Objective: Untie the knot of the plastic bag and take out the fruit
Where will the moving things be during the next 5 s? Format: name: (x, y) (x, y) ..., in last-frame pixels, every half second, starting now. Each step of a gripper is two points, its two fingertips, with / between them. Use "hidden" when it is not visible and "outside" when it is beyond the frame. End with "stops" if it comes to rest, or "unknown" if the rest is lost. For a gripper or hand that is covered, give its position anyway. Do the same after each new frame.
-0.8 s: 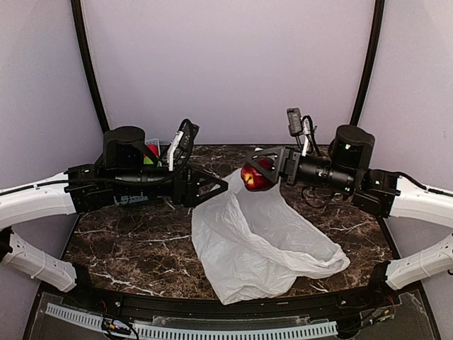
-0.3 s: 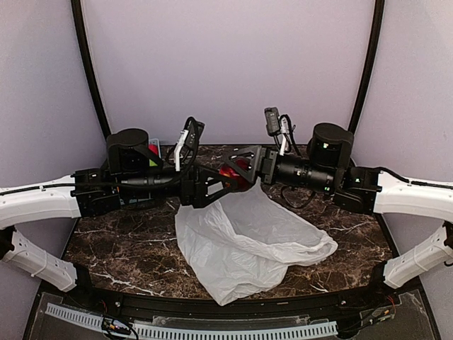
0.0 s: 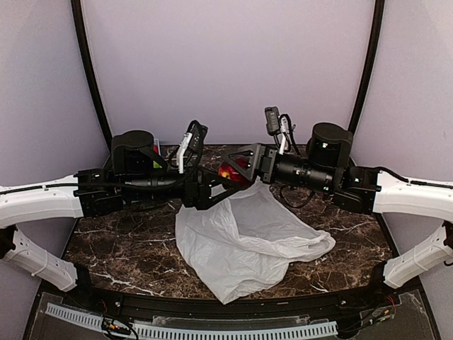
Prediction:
red apple: (234, 174) (234, 174) (234, 174) (233, 174) (222, 172) (169, 156) (146, 150) (142, 150) (138, 150) stops
robot's left gripper: (225, 178)/(239, 187) (231, 177)/(246, 186) (234, 177)/(248, 185) (234, 177)/(247, 184) (232, 180)/(246, 187) (170, 161)/(184, 161) (132, 163)/(146, 159) (131, 148)/(146, 146) (129, 150)/(144, 150) (129, 152)/(148, 151) (115, 141)/(135, 137)
robot's right gripper: (223, 155)/(236, 157) (223, 155)/(237, 157) (222, 155)/(236, 158) (222, 155)/(236, 158) (230, 147)/(248, 152) (254, 147)/(277, 153) (260, 152)/(284, 158) (271, 154)/(297, 161) (285, 153)/(310, 163) (283, 155)/(308, 166) (283, 155)/(309, 162)

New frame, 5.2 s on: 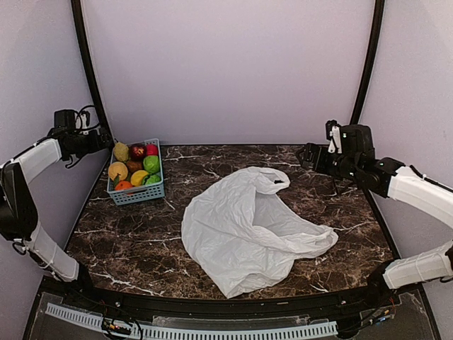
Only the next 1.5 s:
robot's left gripper: (93, 146)/(112, 139) (75, 196)/(94, 184) (82, 197)/(104, 191) (84, 198)/(106, 193)
robot's right gripper: (297, 154)/(321, 160) (341, 171)/(363, 178) (351, 186)/(374, 191) (358, 175)/(383, 180)

